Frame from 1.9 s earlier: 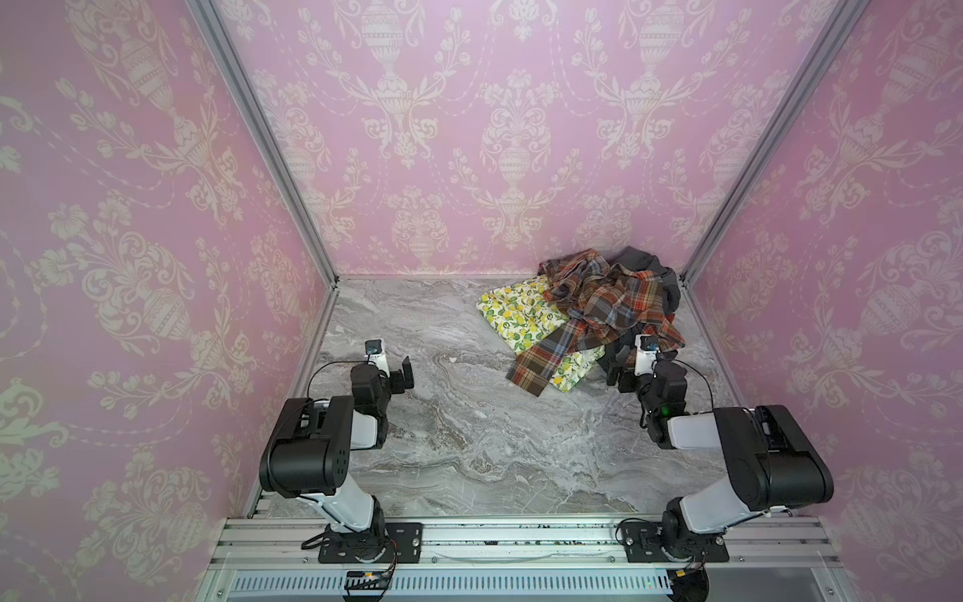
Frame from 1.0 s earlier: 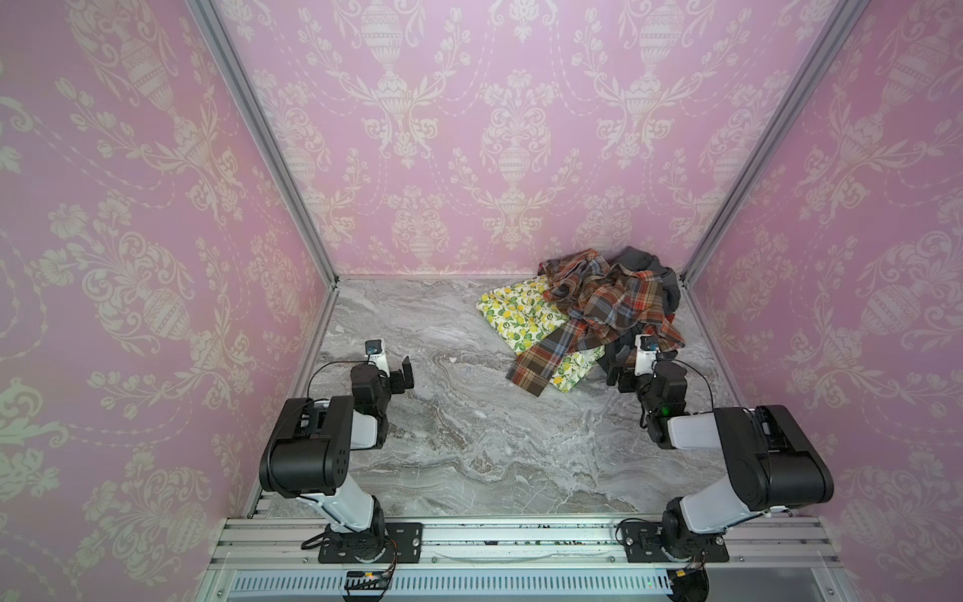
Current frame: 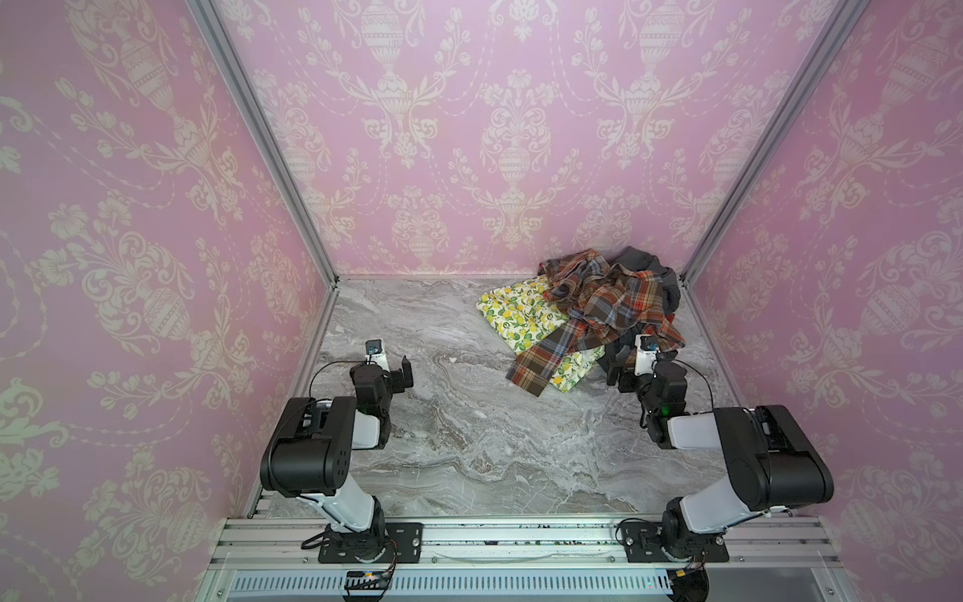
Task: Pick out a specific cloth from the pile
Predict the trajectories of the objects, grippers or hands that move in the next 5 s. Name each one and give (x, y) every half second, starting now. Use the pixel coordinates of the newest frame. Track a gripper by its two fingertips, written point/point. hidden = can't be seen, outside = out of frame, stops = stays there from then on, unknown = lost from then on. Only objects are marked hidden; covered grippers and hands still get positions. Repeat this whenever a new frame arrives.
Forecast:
dark grey garment: (638, 304) (638, 304) (638, 304) (638, 304) (638, 304) (638, 304) (638, 304) (638, 299) (638, 286) (645, 278) (644, 278)
red-brown plaid shirt: (596, 309) (596, 309) (596, 309) (596, 309) (596, 309) (596, 309) (596, 309) (595, 308) (600, 307) (603, 293) (600, 287)
robot's left gripper: (369, 362)/(405, 359) (370, 363)/(407, 360) (377, 321)/(417, 318) (456, 330)/(492, 342) (480, 343)/(514, 361) (481, 344)/(514, 362) (481, 344)/(515, 362) (482, 344)/(516, 363) (482, 347)/(515, 365) (489, 336)/(523, 352) (510, 316)/(544, 332)
robot's right gripper: (608, 357)/(643, 356) (610, 364)/(645, 363) (639, 343)/(676, 350) (636, 356)/(664, 369) (614, 367)/(628, 381) (608, 364)/(617, 378) (607, 359)/(607, 359) (619, 309)/(620, 310) (634, 228)/(634, 229) (636, 182)/(637, 183) (637, 154)/(637, 155)

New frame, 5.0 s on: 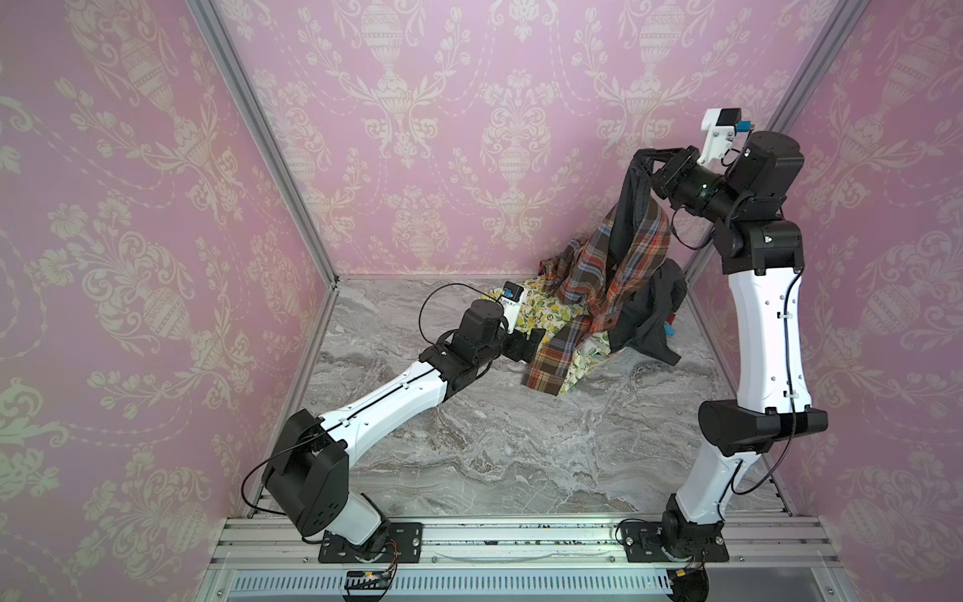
dark grey garment: (644, 278) (633, 297) (625, 308) (624, 306) (625, 302) (626, 297) (629, 301) (633, 287) (626, 279) (621, 284) (625, 288)
red-brown plaid shirt: (600, 287) (594, 306) (589, 318) (588, 317) (585, 316) (582, 318) (581, 320) (575, 321) stops
robot's left gripper: (510, 316)/(544, 333) (519, 301)/(554, 316) (561, 293)/(591, 314) (586, 282)/(591, 286) (579, 265)/(581, 266) (582, 254)/(584, 255) (578, 270)/(580, 271) (551, 302)/(571, 311) (486, 294)/(520, 305) (501, 287)/(536, 300) (597, 267)/(629, 285)
robot's right gripper: (637, 154)/(637, 155) (593, 252)/(594, 252) (582, 275)/(582, 276) (583, 277)/(583, 278) (616, 275)/(634, 292) (640, 302)/(663, 323) (644, 300)/(644, 300) (675, 218)/(676, 219) (651, 177)/(652, 178) (643, 177)/(644, 177) (625, 194)/(626, 194)

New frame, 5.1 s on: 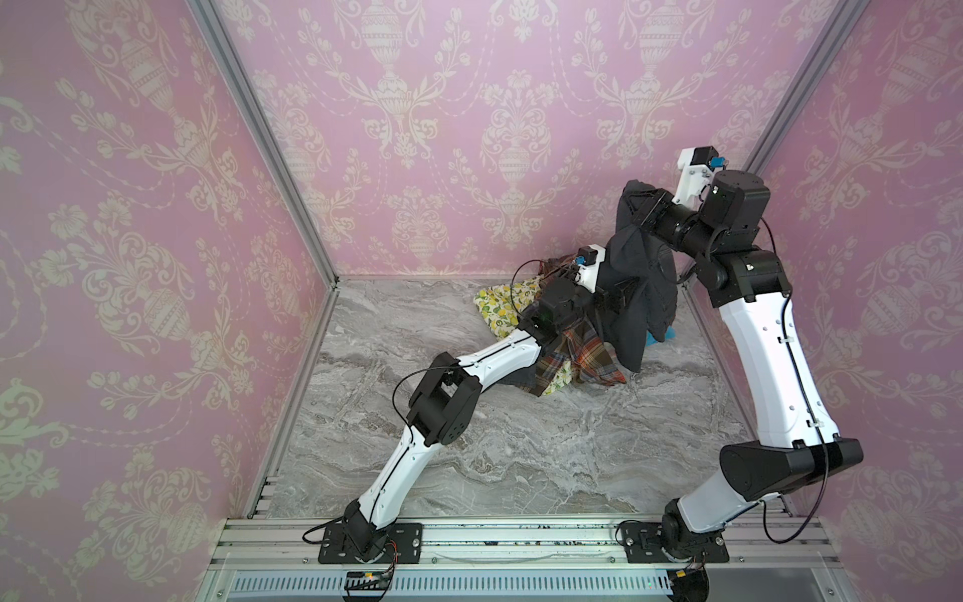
dark grey garment: (626, 289) (631, 304) (628, 308) (625, 293) (623, 270) (629, 261) (638, 238) (644, 220) (633, 209) (617, 232) (609, 227)
red-brown plaid shirt: (569, 325) (569, 325) (569, 325) (569, 326) (570, 327) (573, 327) (573, 325) (577, 321) (587, 312) (588, 318) (578, 328)
robot's left gripper: (606, 261)/(638, 277) (642, 262)/(651, 267) (644, 268)/(645, 269) (641, 238)/(643, 239) (642, 212)/(644, 212) (648, 202)/(650, 202) (665, 192)/(667, 193) (652, 191)/(654, 192) (598, 210)/(600, 211) (583, 250)/(585, 251) (573, 258)/(575, 259)
robot's right gripper: (625, 194)/(626, 195) (616, 214)/(617, 215) (639, 262)/(651, 269) (631, 314)/(661, 326) (620, 325)/(652, 324) (595, 327)/(626, 323) (587, 280)/(616, 274) (621, 225)/(622, 224) (647, 191)/(648, 191) (648, 188)/(650, 188) (640, 159)/(642, 159)

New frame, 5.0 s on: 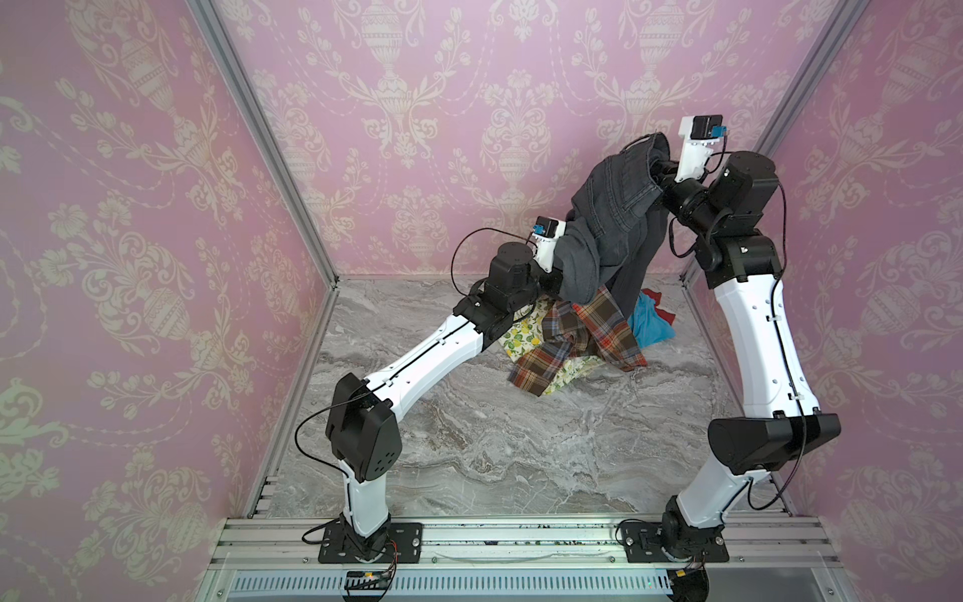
dark grey garment: (609, 227) (597, 217) (584, 223) (593, 230) (576, 257) (461, 278) (401, 317) (429, 382) (430, 380) (421, 384) (422, 384)
robot's left gripper: (573, 258)/(575, 259) (556, 246)/(558, 247) (546, 256)/(548, 257) (557, 260)/(560, 260) (542, 281)/(544, 282) (420, 303)/(422, 303) (377, 336)/(379, 335) (398, 392)/(400, 391) (377, 391)/(410, 387) (359, 370)/(402, 369) (411, 376)/(448, 389)
robot's right gripper: (640, 159)/(642, 159) (620, 143)/(622, 143) (598, 166)/(600, 166) (613, 170)/(615, 169) (589, 204)/(591, 203) (439, 237)/(440, 235) (415, 281)/(416, 280) (444, 358)/(445, 357) (440, 351)/(441, 351) (437, 358)/(456, 353) (460, 330)/(487, 326)

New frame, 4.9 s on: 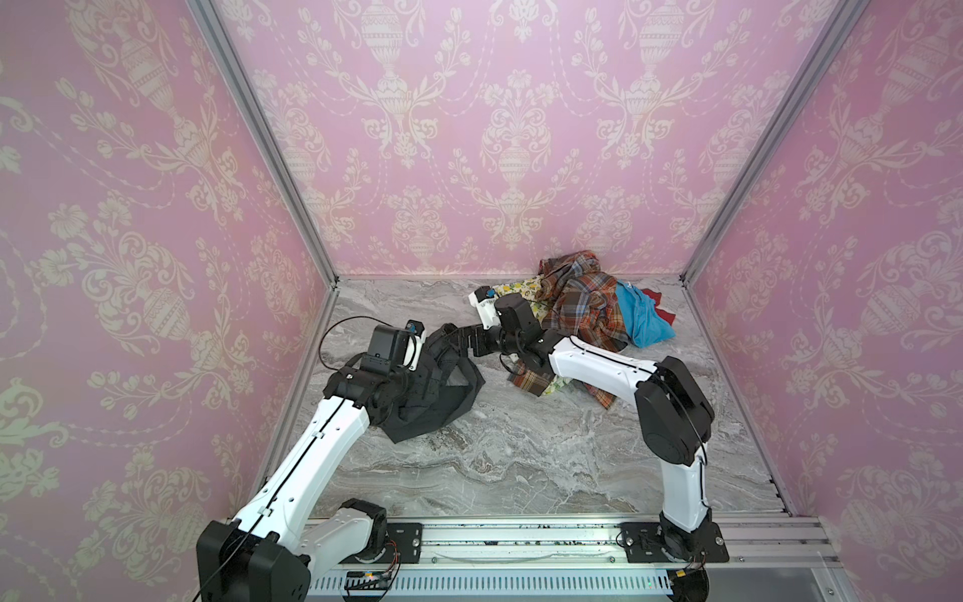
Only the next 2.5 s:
dark grey garment: (421, 384) (423, 384) (393, 362) (373, 347) stops
robot's left gripper: (399, 370)/(438, 381) (412, 394)/(447, 405) (386, 371)/(414, 371) (363, 357)/(398, 348) (365, 363)/(402, 356) (373, 366)/(409, 364)
robot's right gripper: (446, 339)/(473, 333) (545, 295)/(574, 296) (563, 311)/(596, 310) (577, 333)/(612, 330) (616, 367)/(655, 367) (615, 370)/(651, 372)

